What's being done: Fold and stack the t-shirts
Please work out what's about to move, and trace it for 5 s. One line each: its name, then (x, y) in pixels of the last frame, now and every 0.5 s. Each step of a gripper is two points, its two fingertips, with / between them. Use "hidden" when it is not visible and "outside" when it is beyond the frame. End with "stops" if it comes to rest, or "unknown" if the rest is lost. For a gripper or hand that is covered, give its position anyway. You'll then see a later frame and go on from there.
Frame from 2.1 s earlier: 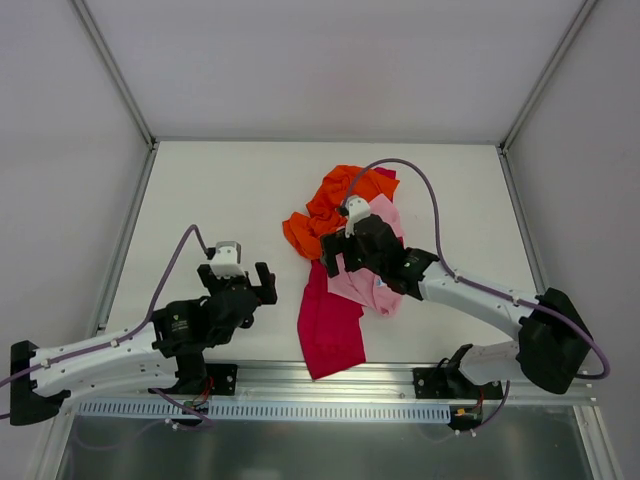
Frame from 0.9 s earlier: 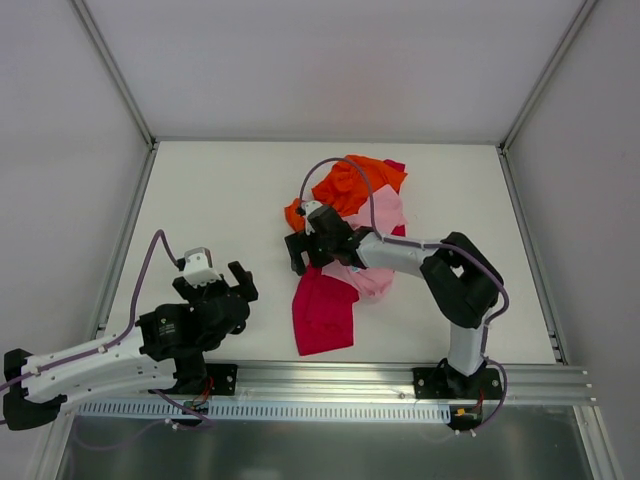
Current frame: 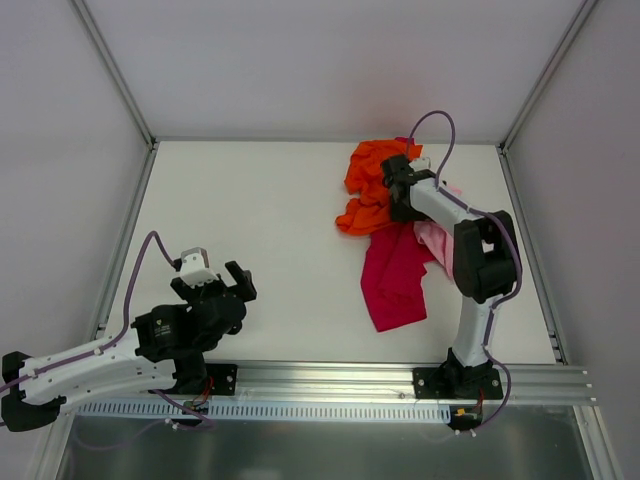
orange t-shirt: (374, 189) (374, 189) (376, 188) (380, 187) (383, 186) (398, 190) (414, 194) stops
crimson t-shirt: (395, 254) (395, 254) (396, 253) (398, 253) (400, 252) (430, 242) (460, 231) stops
light pink t-shirt: (443, 233) (443, 235) (445, 233) (449, 231) (452, 228) (468, 215) (485, 201) stops
robot's left gripper: (211, 281)/(247, 271) (213, 279)/(250, 270) (214, 279)/(251, 270) (216, 279)/(253, 270) (217, 279)/(254, 271) (219, 280)/(256, 272) (220, 279)/(256, 272) (236, 278)/(273, 276) (274, 252)/(309, 248) (366, 206)/(395, 209) (371, 198)/(397, 200)
robot's right gripper: (410, 220)/(441, 219) (375, 207)/(409, 204) (339, 233)/(366, 231) (341, 231)/(369, 229) (398, 219)/(430, 219) (428, 221)/(460, 220) (471, 224)/(500, 228) (424, 200)/(460, 208) (439, 186)/(478, 195) (449, 189)/(488, 197) (472, 190)/(512, 204)

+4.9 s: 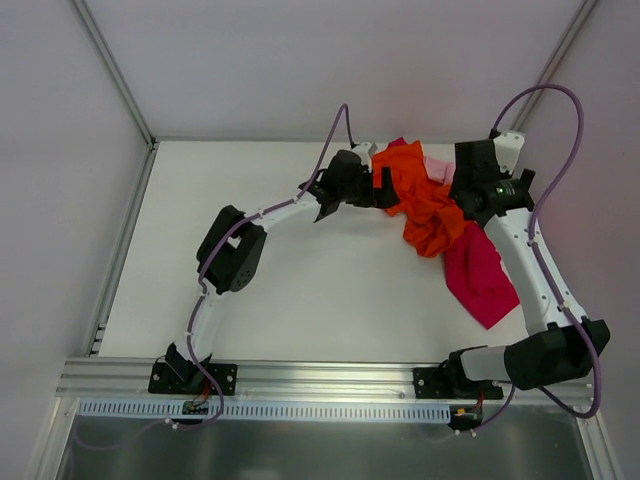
orange t-shirt: (416, 198) (416, 198) (416, 198) (416, 198) (417, 198) (415, 198) (394, 208) (356, 223) (331, 230) (325, 231) (323, 231)
robot's left gripper: (372, 199)/(399, 201) (375, 210)/(399, 213) (384, 206)/(406, 211) (388, 189)/(409, 195) (386, 204)/(396, 207) (374, 216)/(375, 217) (321, 190)/(322, 190) (271, 202)/(272, 202) (243, 201)/(244, 201) (242, 205)/(244, 204) (239, 205)/(240, 204)
robot's right gripper: (471, 191)/(511, 204) (468, 194)/(508, 208) (463, 197)/(502, 210) (462, 195)/(501, 209) (464, 194)/(503, 209) (457, 199)/(495, 213) (429, 211)/(466, 220) (409, 220)/(446, 225) (360, 253)/(394, 250) (342, 276)/(373, 268) (352, 276)/(378, 270)

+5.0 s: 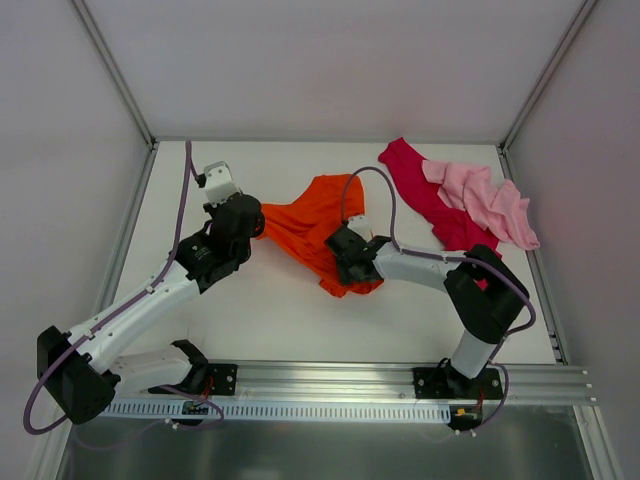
orange t-shirt: (323, 231) (326, 225) (330, 219) (331, 215) (331, 219) (339, 228) (342, 234) (341, 240) stops
robot's left gripper: (239, 205)/(240, 204) (238, 206)/(240, 205) (234, 208)/(235, 208) (229, 209)/(230, 209) (226, 207)/(227, 207) (250, 227)/(251, 226) (254, 227)/(255, 227) (249, 231)/(251, 231) stops
robot's right gripper: (351, 276)/(378, 270) (371, 269)/(371, 269) (398, 191)/(398, 191) (436, 189)/(436, 189) (446, 186)/(446, 186) (444, 198)/(444, 198) (435, 204)/(451, 203) (425, 231)/(451, 230) (399, 263)/(420, 262) (395, 270)/(413, 270) (404, 272)/(423, 273)

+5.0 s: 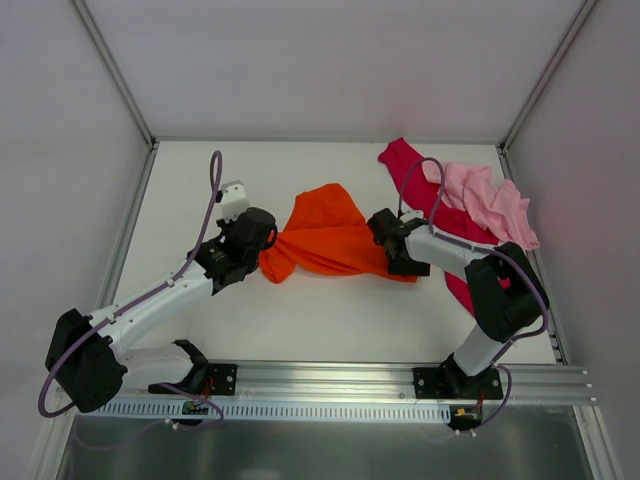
crimson t-shirt: (456, 231) (456, 231) (456, 231) (456, 231) (456, 231) (457, 232) (465, 240) (471, 243) (477, 246) stops
light pink t-shirt: (486, 201) (486, 201) (486, 201) (486, 201) (486, 201) (491, 202) (502, 205) (506, 207) (510, 208) stops
robot's left gripper: (247, 228)/(248, 228) (233, 233)/(234, 233) (233, 236)/(234, 235) (240, 235)/(241, 235) (245, 240)/(246, 240) (244, 239)/(245, 239) (243, 240)/(244, 240) (244, 240)/(246, 240) (247, 241)/(249, 241) (248, 243)/(250, 242) (245, 249)/(247, 248)
robot's right gripper: (405, 272)/(423, 273) (397, 260)/(421, 261) (394, 186)/(416, 189) (385, 203)/(407, 206) (398, 196)/(425, 205) (425, 202)/(455, 209) (470, 205)/(496, 211) (479, 197)/(508, 209) (408, 193)/(441, 201) (386, 251)/(416, 256) (385, 273)/(413, 277)

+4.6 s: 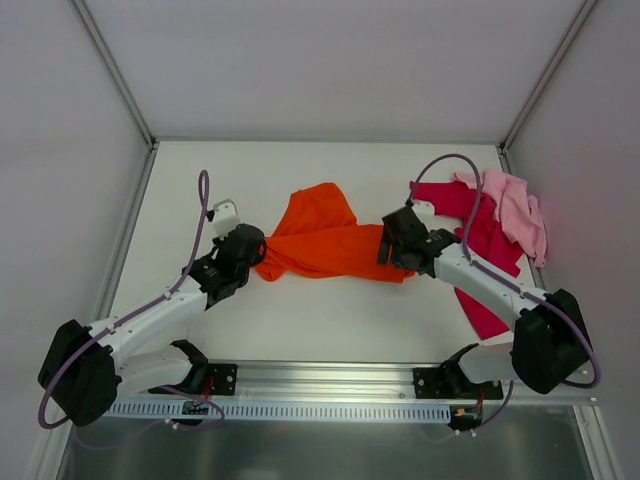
orange t-shirt: (338, 241) (337, 241) (336, 241) (326, 233) (331, 226) (339, 225) (324, 240) (315, 250) (314, 250) (314, 248) (320, 241)
robot's left gripper: (248, 245)/(249, 244) (245, 248)/(246, 247) (244, 248)/(245, 248) (245, 251)/(246, 250) (241, 210)/(242, 210) (224, 203)/(226, 202) (226, 205)/(228, 205) stops
robot's right gripper: (386, 257)/(415, 263) (384, 273)/(412, 277) (386, 273)/(402, 276) (388, 258)/(388, 258) (431, 177)/(431, 177) (431, 190)/(457, 193) (400, 228)/(422, 230) (365, 236)/(382, 237) (344, 245)/(359, 244) (351, 240)/(351, 240) (379, 201)/(380, 201)

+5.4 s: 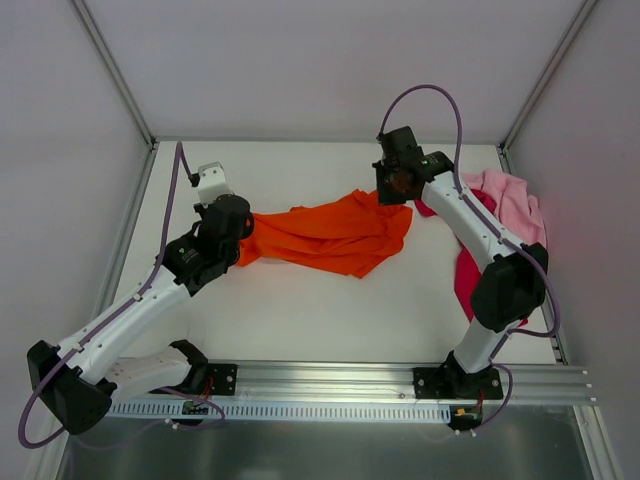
robot's right gripper: (383, 202)/(383, 202) (375, 226)/(379, 226) (370, 229)/(381, 228) (371, 228)/(379, 227) (375, 227)/(375, 227) (384, 184)/(384, 184) (387, 188)/(395, 187) (373, 218)/(385, 216) (373, 218)/(385, 216) (372, 209)/(385, 207) (370, 218)/(382, 216)

